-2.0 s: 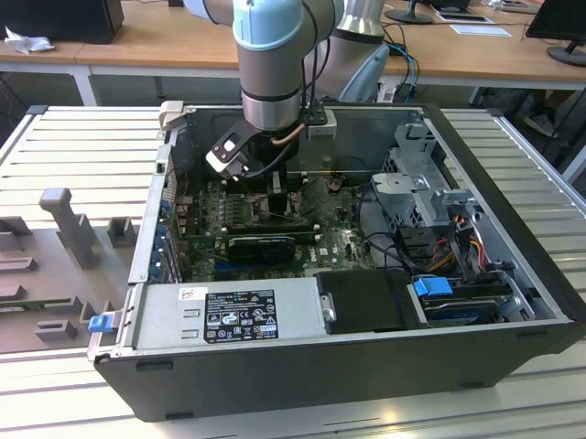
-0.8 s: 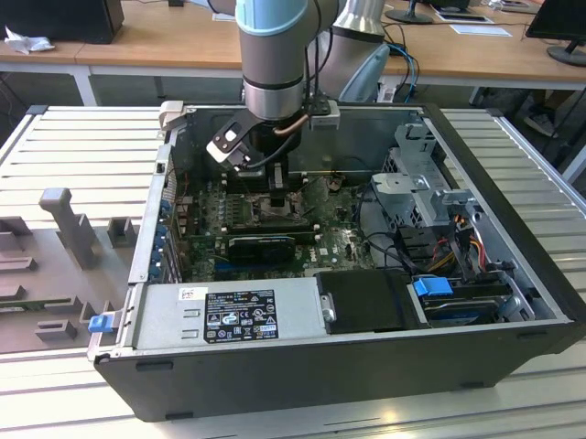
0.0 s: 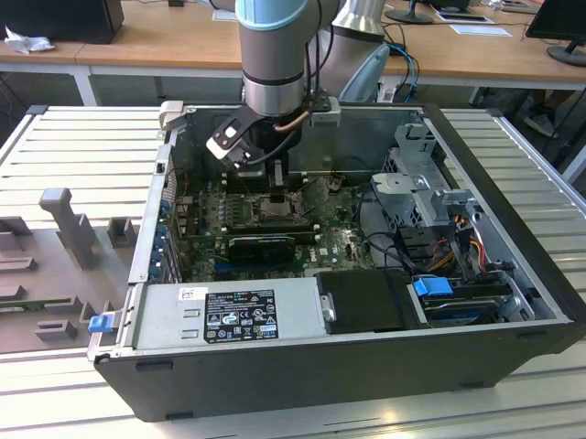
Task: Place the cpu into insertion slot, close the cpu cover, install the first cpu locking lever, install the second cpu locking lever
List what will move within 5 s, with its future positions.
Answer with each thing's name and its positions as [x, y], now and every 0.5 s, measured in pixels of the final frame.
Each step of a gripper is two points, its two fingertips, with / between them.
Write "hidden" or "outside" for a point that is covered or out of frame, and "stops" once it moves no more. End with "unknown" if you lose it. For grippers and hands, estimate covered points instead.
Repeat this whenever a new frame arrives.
gripper: [278, 202]/[277, 202] [278, 200]/[278, 200] [278, 197]/[278, 197] [278, 196]/[278, 196] [282, 195]/[282, 195] [286, 193]/[286, 193] [287, 191]/[287, 190] [290, 190]/[290, 190] [291, 188]/[291, 188] [297, 188]/[297, 187] [299, 186]/[299, 186]

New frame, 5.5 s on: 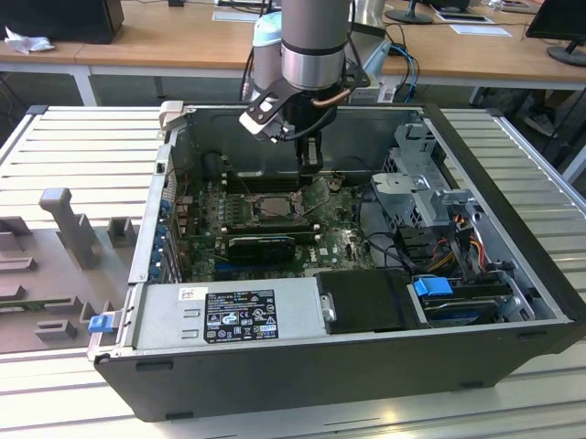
gripper: [304, 185]/[304, 184] [307, 184]/[307, 184] [312, 183]/[312, 182] [316, 182]/[316, 182] [320, 182]/[320, 182] [326, 182]/[326, 181] [331, 181]/[331, 181] [335, 181]/[335, 181] [337, 181]/[337, 181] stops

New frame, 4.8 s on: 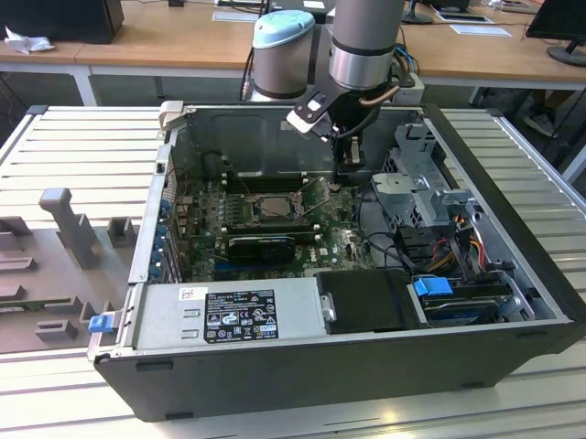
gripper: [339, 183]/[339, 183] [339, 187]/[339, 186] [337, 191]/[337, 191] [330, 191]/[330, 191] [326, 191]/[326, 191] [323, 191]/[323, 191] [321, 192]/[321, 191] [320, 192]/[320, 191] stops

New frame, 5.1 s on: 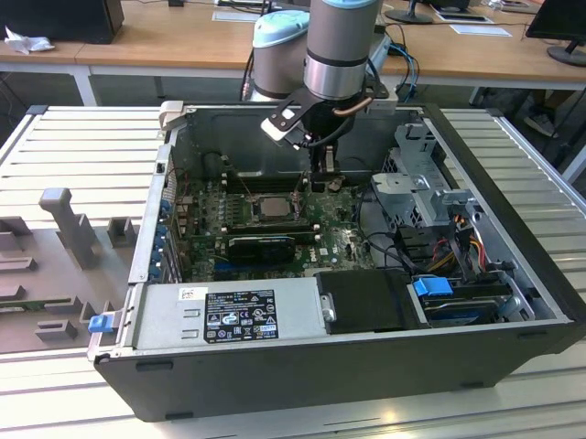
metal cpu socket cover: [302, 192] [300, 191] [299, 191] [298, 191] [297, 191] [296, 191] [295, 191] [294, 191] [292, 191] [291, 192] [281, 201]
gripper: [316, 192]/[316, 191] [315, 192]/[315, 191] [311, 192]/[311, 192] [308, 192]/[308, 192] [305, 192]/[305, 192] [303, 192]/[303, 192] [301, 192]/[301, 192] [300, 192]/[300, 192] [298, 192]/[298, 192] [296, 196]/[296, 196] [291, 198]/[291, 198]

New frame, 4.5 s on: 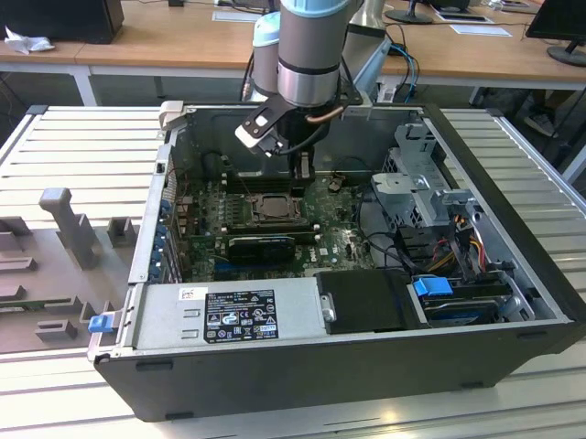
metal cpu socket cover: [291, 192] [281, 201] [276, 207] stops
gripper: [296, 196]/[296, 196] [291, 198]/[291, 198] [285, 199]/[285, 199] [278, 199]/[278, 199] [275, 199]/[275, 199] [275, 199]/[275, 199] [275, 198]/[275, 198] [275, 198]/[275, 198] [275, 196]/[275, 196] [275, 194]/[275, 194] [275, 189]/[275, 188]

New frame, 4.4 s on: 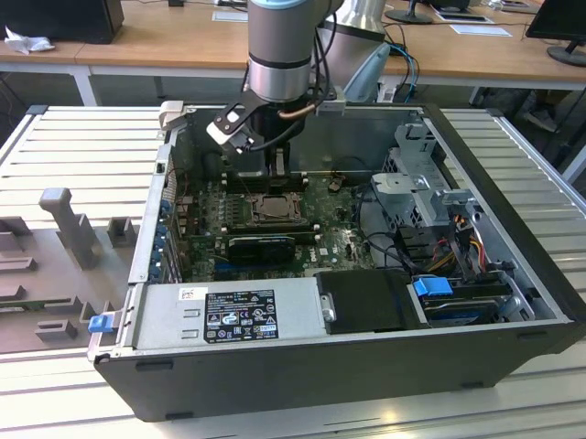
gripper: [275, 195]/[275, 195] [275, 190]/[275, 189] [276, 183]/[276, 183] [276, 177]/[276, 177] [276, 171]/[276, 171] stops

